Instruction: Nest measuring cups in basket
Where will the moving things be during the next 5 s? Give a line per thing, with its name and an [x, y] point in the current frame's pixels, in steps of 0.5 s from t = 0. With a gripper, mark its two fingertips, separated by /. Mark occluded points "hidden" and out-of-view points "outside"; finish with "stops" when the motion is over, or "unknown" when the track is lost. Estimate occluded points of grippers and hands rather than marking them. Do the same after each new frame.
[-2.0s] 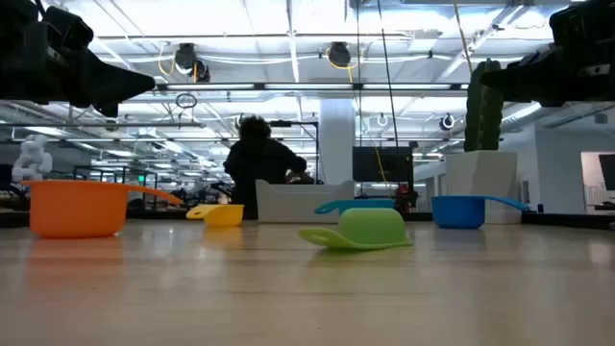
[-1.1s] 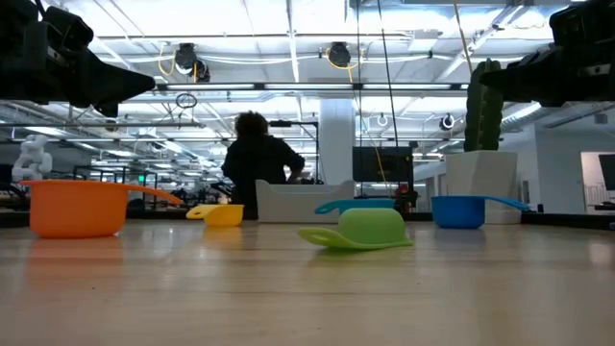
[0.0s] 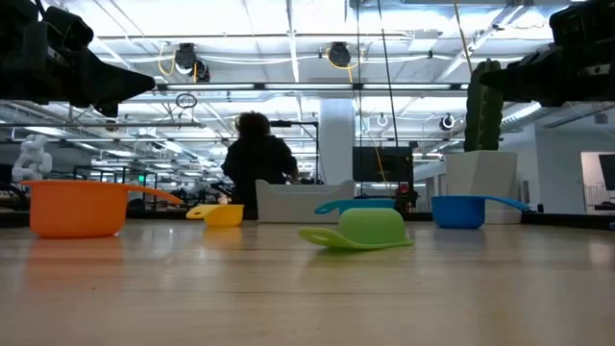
robot's left gripper: [153, 83]/[152, 82] [153, 83]/[152, 82] [153, 84]/[152, 82] [153, 83]/[152, 82] [153, 83]/[152, 82] [153, 83]/[152, 82] [154, 83]/[152, 82] [154, 83]/[152, 81] [147, 44]/[145, 40] [171, 44]/[170, 41] [188, 108]/[190, 99]
robot's right gripper: [482, 83]/[482, 83] [482, 83]/[482, 83] [482, 83]/[482, 83] [482, 83]/[482, 83] [482, 83]/[482, 83] [481, 43]/[481, 43] outside [378, 20]/[378, 20] [354, 100]/[354, 100] [334, 101]/[334, 101] [334, 100]/[334, 100]

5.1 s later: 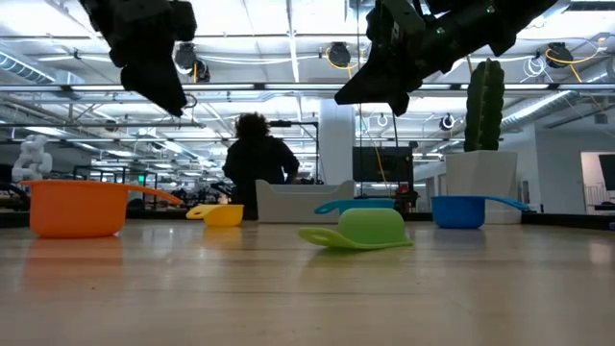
orange measuring cup: [83, 207] [83, 207] [83, 207] [82, 205] [81, 202] [107, 205] [129, 208] stops
robot's left gripper: [180, 118]/[184, 109] [163, 164]/[174, 161] [154, 194]/[167, 203] [147, 209]/[155, 217] [163, 213]/[165, 215] [213, 202]/[214, 200] [237, 181]/[237, 175] [225, 113]/[224, 108] [206, 126]/[203, 124] [202, 120]/[195, 117] [208, 115]/[203, 110]
robot's right gripper: [334, 101]/[334, 101] [335, 102]/[335, 102] [336, 104]/[336, 104] [340, 109]/[340, 109] [340, 109]/[340, 109] [340, 109]/[340, 109] [345, 116]/[345, 116] [424, 136]/[426, 136] [457, 156]/[471, 154] [468, 177]/[491, 172] [475, 207]/[499, 203]

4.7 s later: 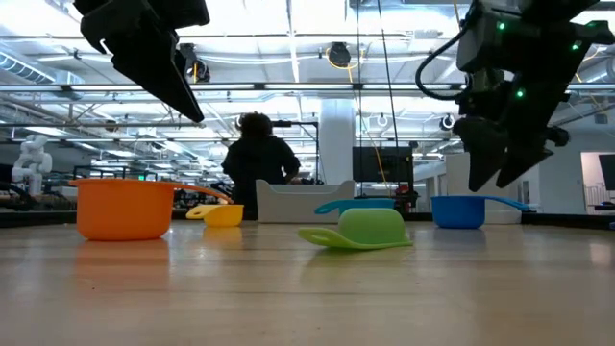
dark blue measuring cup: [462, 210] [462, 210] [460, 210] [452, 210] [433, 202] [419, 199] [419, 201] [424, 210] stops
robot's left gripper: [202, 120]/[196, 117] [209, 114]/[203, 109] [214, 107]/[207, 100] [214, 107]/[207, 100] [194, 92]/[187, 83] [168, 79]/[158, 68] [155, 75]/[144, 62] [156, 73]/[145, 61] [159, 72]/[149, 61] [159, 72]/[149, 61] [165, 65]/[155, 54]
robot's right gripper: [474, 189]/[499, 184] [478, 216]/[500, 211] [489, 229]/[503, 224] [488, 227]/[494, 224] [470, 222]/[474, 220] [443, 200]/[447, 200] [450, 206]/[453, 205] [476, 220]/[478, 218] [506, 222]/[506, 216] [517, 196]/[512, 189] [491, 199]/[477, 178]

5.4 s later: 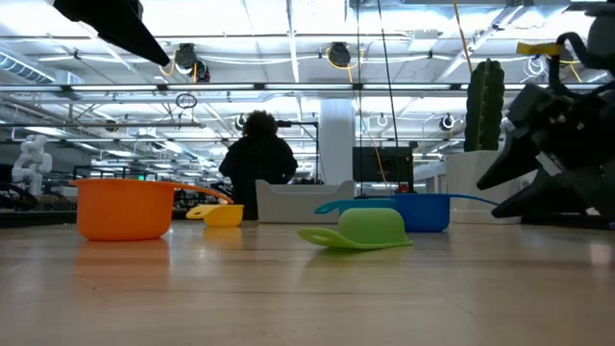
dark blue measuring cup: [425, 211] [424, 211] [424, 211] [423, 211] [425, 202] [377, 153] [297, 80] [212, 88] [156, 111] [152, 124] [147, 142]
teal measuring cup: [363, 212] [363, 212] [363, 212] [363, 212] [363, 212] [359, 213] [352, 213] stops
robot's left gripper: [170, 62]/[161, 53] [179, 61]/[173, 53] [179, 61]/[173, 53] [179, 61]/[173, 53] [180, 61]/[173, 53] [185, 50]/[179, 39] [128, 65]/[109, 51] [83, 98]/[57, 88] [68, 72]/[39, 57] [88, 57]/[66, 43] [96, 53]/[77, 39]
robot's right gripper: [490, 211]/[477, 185] [471, 199]/[467, 177] [472, 213]/[467, 194] [472, 218]/[468, 197] [468, 207]/[467, 206] [416, 142]/[416, 142] [338, 76]/[338, 76] [252, 92]/[252, 92] [212, 119]/[212, 119] [206, 123]/[206, 123] [199, 142]/[199, 142]

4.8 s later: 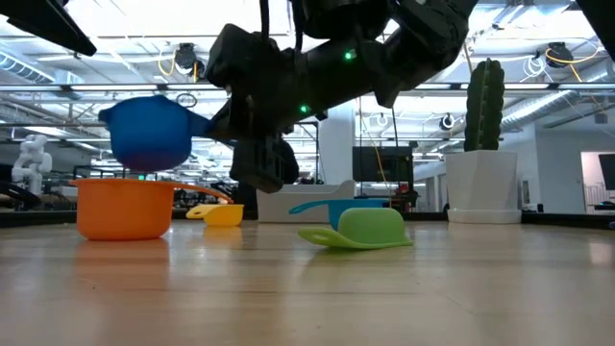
dark blue measuring cup: [155, 132] [136, 156] [132, 174] [134, 184] [133, 186] [133, 194] [134, 198] stops
robot's left gripper: [94, 52]/[73, 38] [103, 55]/[86, 43] [101, 56]/[85, 44] [101, 54]/[84, 39] [101, 54]/[83, 40] [102, 53]/[84, 40] [105, 51]/[88, 37] [124, 44]/[111, 30] [117, 49]/[104, 31] [116, 49]/[102, 32] [122, 49]/[108, 36]
robot's right gripper: [208, 134]/[208, 134] [193, 162]/[193, 162] [192, 169]/[193, 158] [188, 175]/[193, 154] [192, 178]/[198, 155] [184, 154]/[191, 137] [198, 140]/[211, 141] [187, 133]/[204, 143] [189, 143]/[204, 160] [185, 176]/[202, 188] [202, 201]/[215, 205]

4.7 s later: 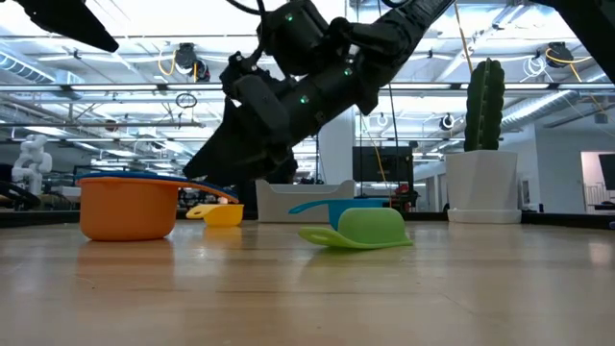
robot's left gripper: [117, 48]/[103, 33] [127, 51]/[114, 40] [132, 56]/[121, 47] [101, 68]/[74, 52] outside outside outside outside outside outside outside
robot's right gripper: [186, 178]/[202, 191] [203, 203]/[214, 206] [217, 214]/[222, 214] [216, 215]/[223, 215] [238, 164]/[244, 168] [263, 115]/[265, 125] [264, 113]/[264, 122] [265, 113]/[265, 123] [266, 113]/[266, 123] stops

